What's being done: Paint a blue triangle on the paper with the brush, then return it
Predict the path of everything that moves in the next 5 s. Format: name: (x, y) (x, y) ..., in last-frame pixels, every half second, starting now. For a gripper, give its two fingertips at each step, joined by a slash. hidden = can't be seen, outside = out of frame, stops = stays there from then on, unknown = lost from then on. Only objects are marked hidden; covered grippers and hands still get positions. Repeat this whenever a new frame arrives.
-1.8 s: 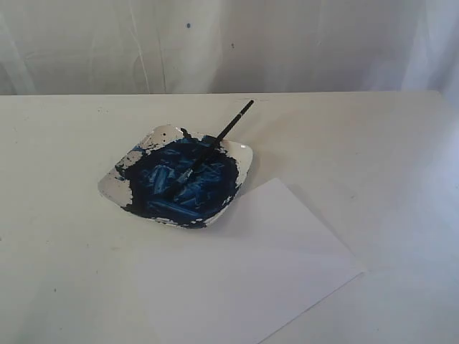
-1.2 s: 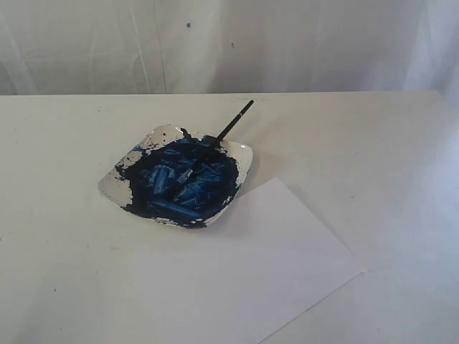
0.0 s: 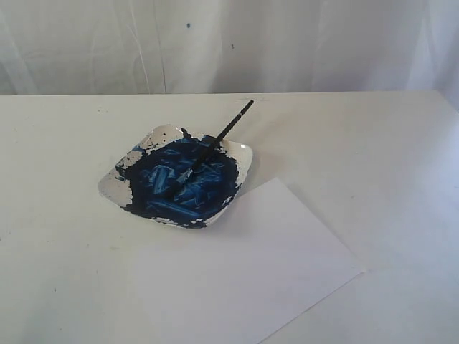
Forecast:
left gripper: outside outside outside outside (54, 136)/(51, 113) (133, 160)/(131, 153) (165, 213)/(164, 205) (197, 266)/(198, 256) (203, 311)/(205, 306) (195, 343)/(197, 343) (192, 343)/(194, 343)

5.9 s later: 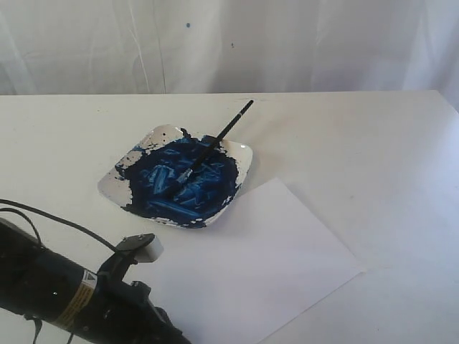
left gripper: (188, 343)/(190, 343) (188, 343)/(189, 343) (191, 343)/(192, 340) (194, 343)/(196, 342) (194, 343)/(196, 343) (194, 343)/(196, 343) (194, 343)/(197, 341) (190, 340)/(193, 330) (188, 343)/(191, 343) (185, 343)/(188, 343) (182, 343)/(186, 343)

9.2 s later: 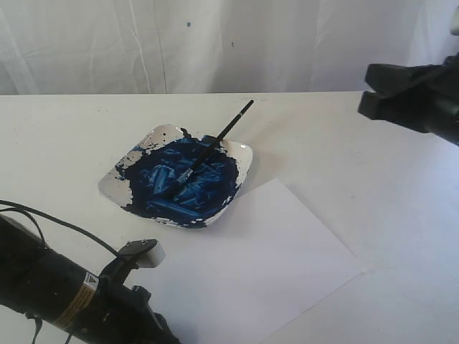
right gripper: (361, 106)/(368, 75) (312, 83)/(313, 72) (289, 64)/(294, 54) (242, 73)/(256, 85) (235, 90)/(250, 99) (232, 94)/(247, 102) (222, 94)/(237, 102) (206, 91)/(223, 99) (194, 88)/(212, 96) (197, 87)/(214, 93) (194, 98)/(212, 103)

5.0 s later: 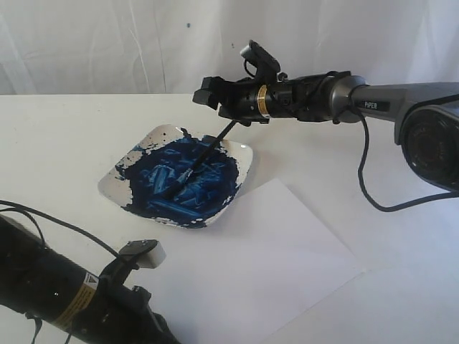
right gripper: (194, 98)/(212, 103) (225, 112)/(242, 128) (229, 112)/(242, 122) (223, 111)/(237, 122) (221, 113)/(229, 119) (221, 113)/(229, 119) (216, 109)/(224, 116) (215, 112)/(223, 119) (214, 116)/(222, 121) stops

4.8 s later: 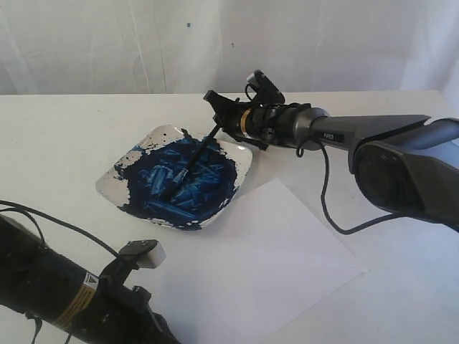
black paintbrush: (199, 153) (201, 153) (204, 153) (200, 131) (189, 100) (198, 92) (215, 93) (241, 119) (241, 152) (214, 176) (201, 188)
right gripper: (214, 118)/(221, 123) (212, 117)/(219, 121) (210, 116)/(216, 119) (201, 90)/(208, 93) (178, 51)/(185, 55) (179, 29)/(186, 33) (189, 13)/(197, 17) (225, 53)/(230, 48) (226, 89)/(231, 83) (196, 114)/(201, 108) (182, 127)/(187, 121)

